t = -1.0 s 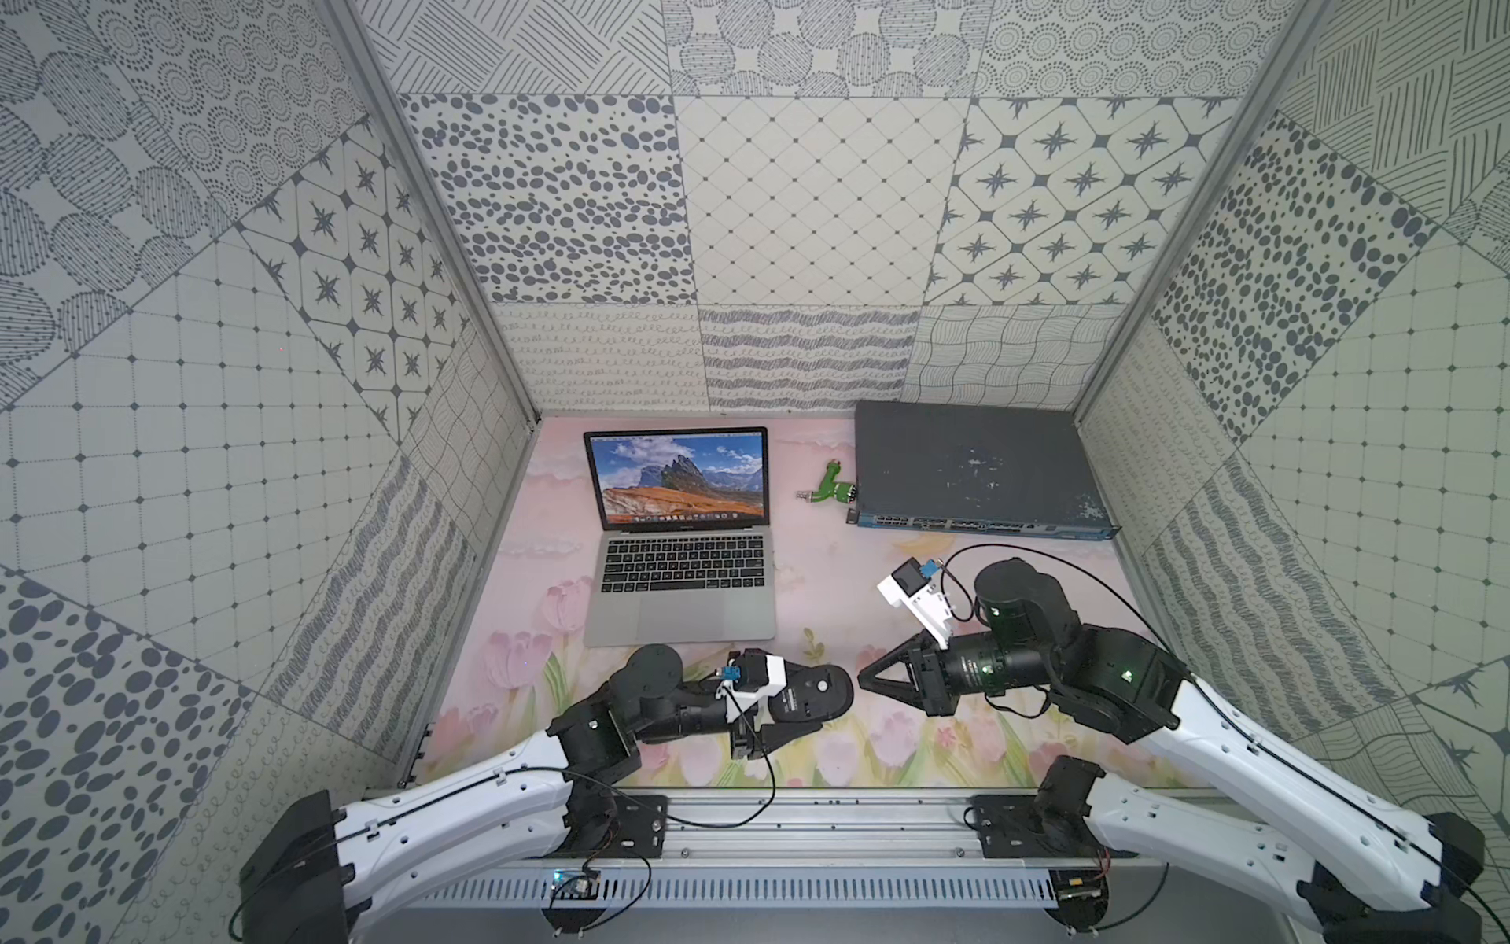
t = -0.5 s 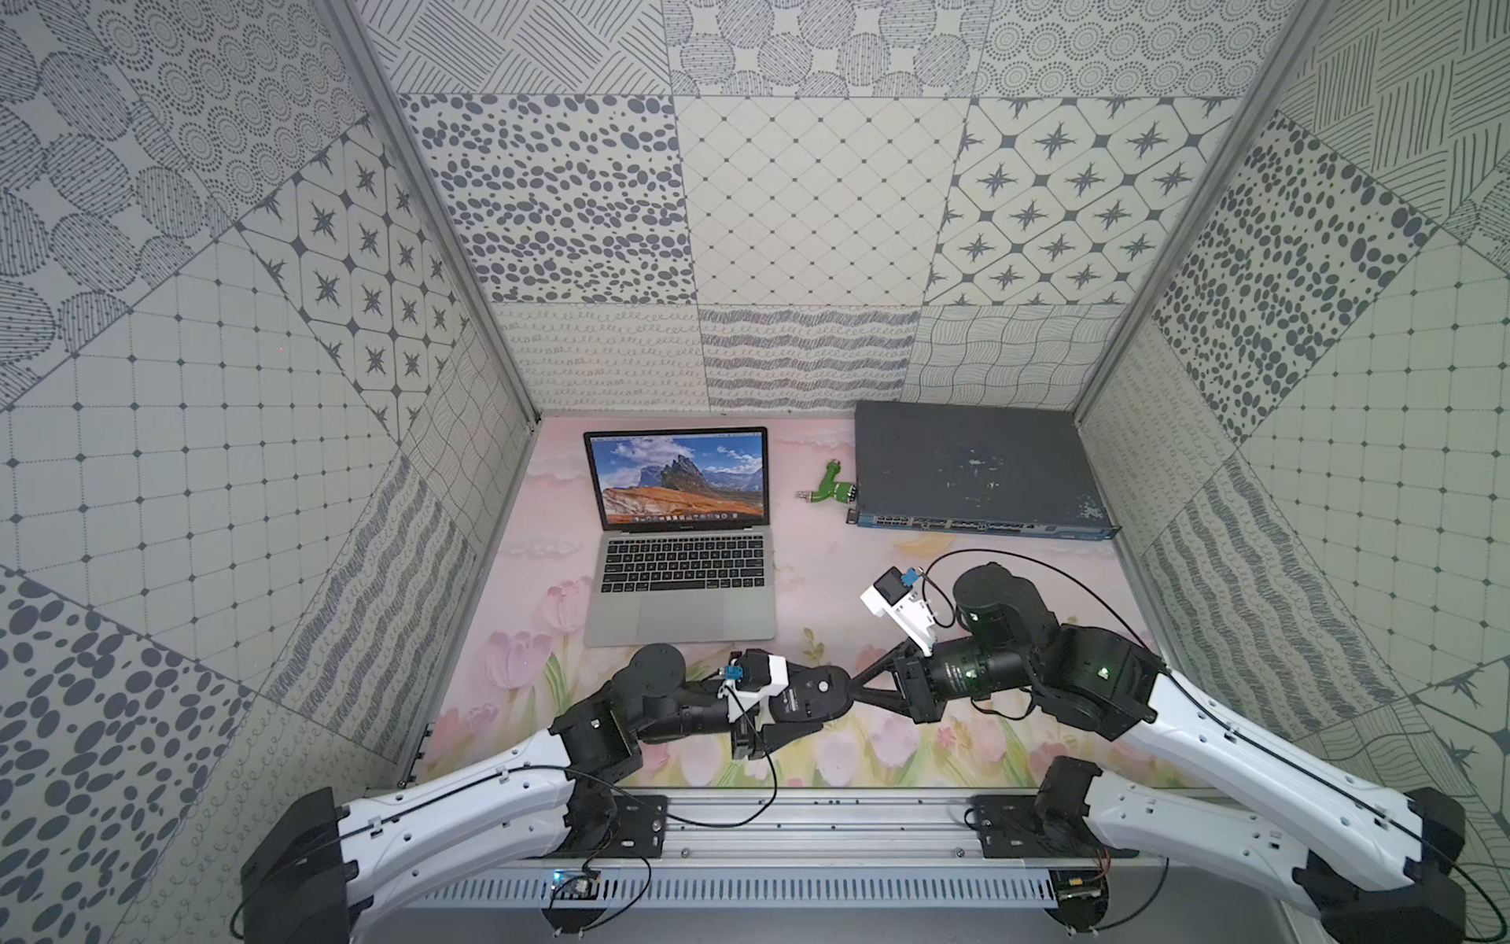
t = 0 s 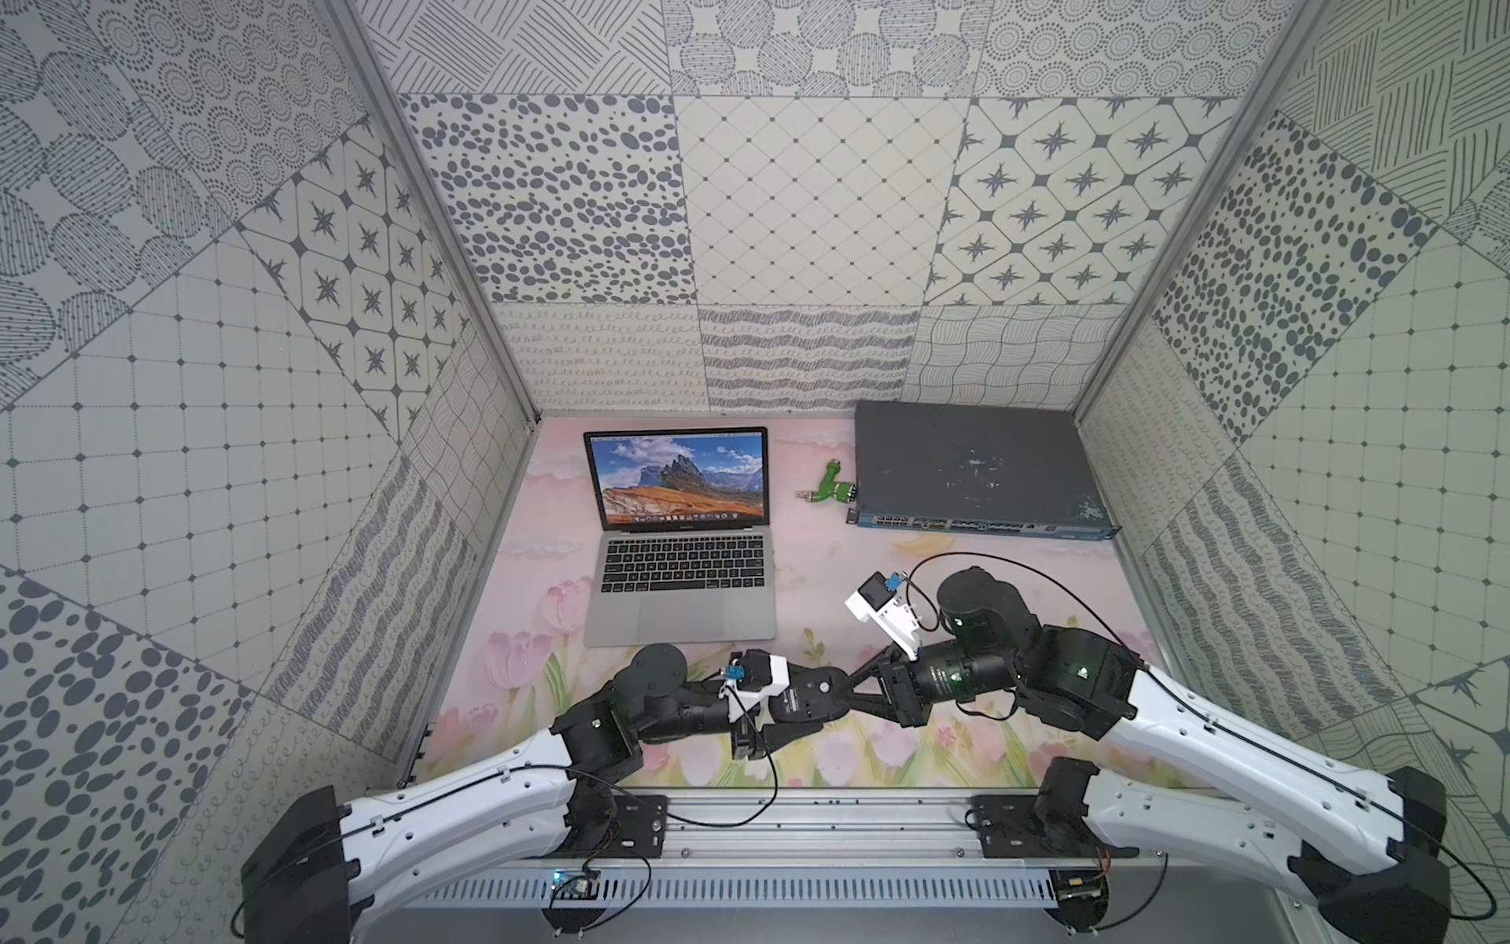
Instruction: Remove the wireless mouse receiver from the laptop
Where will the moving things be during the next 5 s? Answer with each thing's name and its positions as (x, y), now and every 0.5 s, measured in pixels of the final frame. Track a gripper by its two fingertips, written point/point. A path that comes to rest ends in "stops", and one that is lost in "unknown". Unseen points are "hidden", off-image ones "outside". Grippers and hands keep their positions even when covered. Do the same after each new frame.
robot's right gripper: (834, 698)/(837, 694) (869, 651)/(886, 636) (863, 676)/(874, 670) (857, 685)/(858, 683) (850, 689)/(852, 687) (855, 686)/(870, 676) (846, 685)/(863, 674) (848, 686)/(859, 679) (837, 694)/(848, 688) (835, 675)/(856, 666) (812, 674)/(823, 674)

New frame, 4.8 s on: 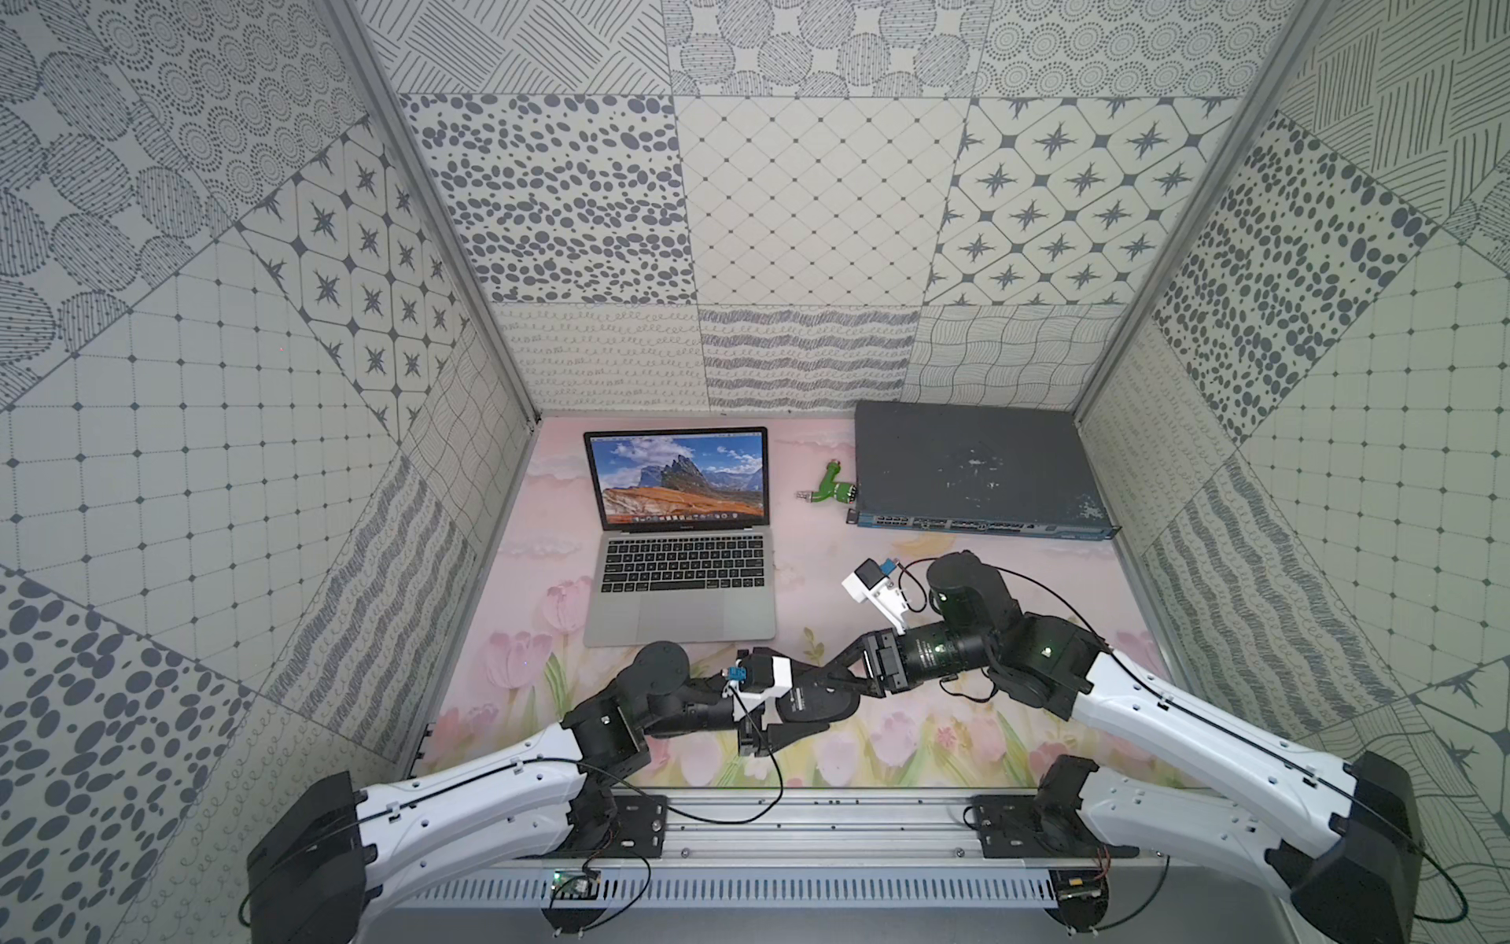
black wireless mouse: (819, 694) (823, 691) (827, 679) (843, 616) (861, 550) (841, 579) stops
robot's left gripper: (821, 673)/(827, 724) (827, 669)/(833, 720) (829, 668)/(834, 719) (776, 627)/(806, 697) (708, 622)/(757, 662) (692, 627)/(745, 659) (686, 626)/(741, 655) (641, 577)/(704, 587) (606, 583)/(663, 583) (633, 553)/(684, 560) (638, 548)/(689, 557)
robot's right gripper: (818, 679)/(833, 676) (810, 677)/(820, 678) (813, 685)/(820, 686) (842, 577)/(854, 576) (850, 550)/(865, 538) (832, 572)/(840, 556) (823, 600)/(838, 564) (841, 525)/(892, 494) (984, 561)/(1042, 568) (973, 545)/(1025, 550) (972, 527)/(1024, 531)

